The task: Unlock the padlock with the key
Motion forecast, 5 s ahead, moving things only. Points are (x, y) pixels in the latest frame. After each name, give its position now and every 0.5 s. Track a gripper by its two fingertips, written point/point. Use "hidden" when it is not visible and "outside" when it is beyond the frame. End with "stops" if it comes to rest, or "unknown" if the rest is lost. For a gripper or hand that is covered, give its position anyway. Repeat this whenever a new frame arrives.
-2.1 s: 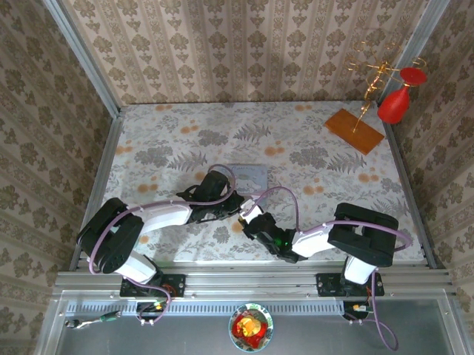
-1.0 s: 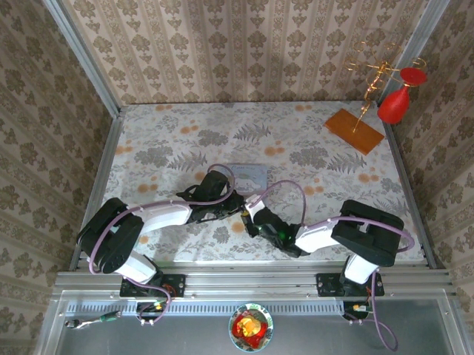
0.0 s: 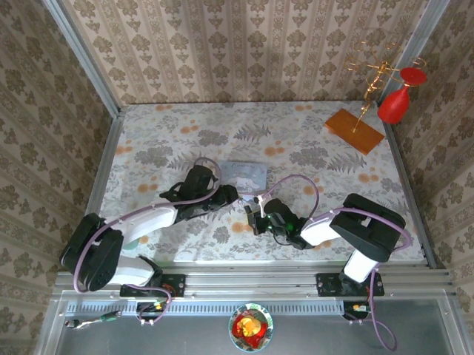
robot's left gripper: (231, 199)/(238, 195) (207, 194)/(219, 190) (205, 189)/(221, 187) (208, 184)/(225, 182) (206, 185)/(224, 183) (204, 185)/(222, 183) (204, 188)/(221, 185) (211, 195)/(228, 192) stops
robot's right gripper: (249, 215)/(250, 215) (251, 215)/(259, 212) (248, 210)/(259, 207) (244, 209)/(255, 207) (244, 208)/(252, 206) (243, 206)/(249, 205) (244, 207)/(250, 206) (255, 204)/(257, 205) (248, 205)/(253, 205) (246, 203)/(251, 204) (248, 202)/(248, 202)

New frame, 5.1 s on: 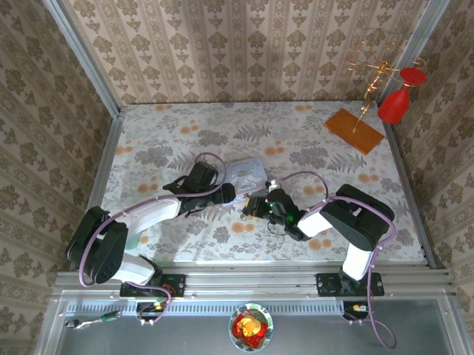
small black padlock: (247, 208) (250, 206) (253, 203) (258, 199) (261, 200) (265, 203) hidden hidden (288, 224) stops
small silver key: (243, 216) (244, 214) (247, 211) (252, 205) (256, 206) (259, 209) hidden hidden (287, 232) stops
robot's left gripper: (214, 196)/(231, 193) (218, 196)/(235, 192) (218, 195)/(236, 192) (218, 195)/(236, 191) (217, 195)/(235, 190) (202, 192)/(223, 188) (181, 196)/(204, 195) (171, 200)/(195, 201) (170, 197)/(195, 198) (168, 195)/(195, 195) (158, 176)/(186, 175)
robot's right gripper: (249, 202)/(250, 202) (253, 200)/(253, 200) (257, 197)/(257, 197) (264, 194)/(264, 194) (268, 195)/(268, 196) (271, 196)/(271, 196) (291, 203)/(291, 203) (291, 216)/(292, 216) (283, 214)/(290, 214) (280, 203)/(306, 202) (298, 188)/(328, 185)

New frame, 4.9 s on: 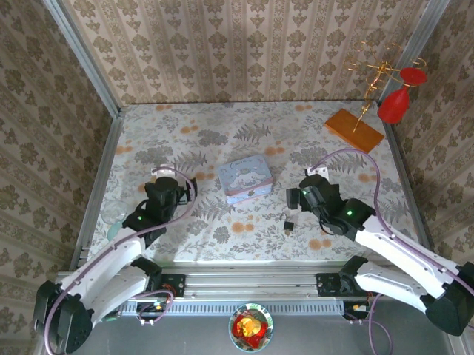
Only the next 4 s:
robot's left gripper: (161, 181)/(189, 179) (148, 163)/(176, 164) (137, 168)/(164, 168) stops
robot's right gripper: (294, 191)/(323, 188) (313, 187)/(343, 184) (323, 187)/(353, 186) (326, 182)/(356, 183) (322, 176)/(350, 176) (315, 167)/(341, 165) stops

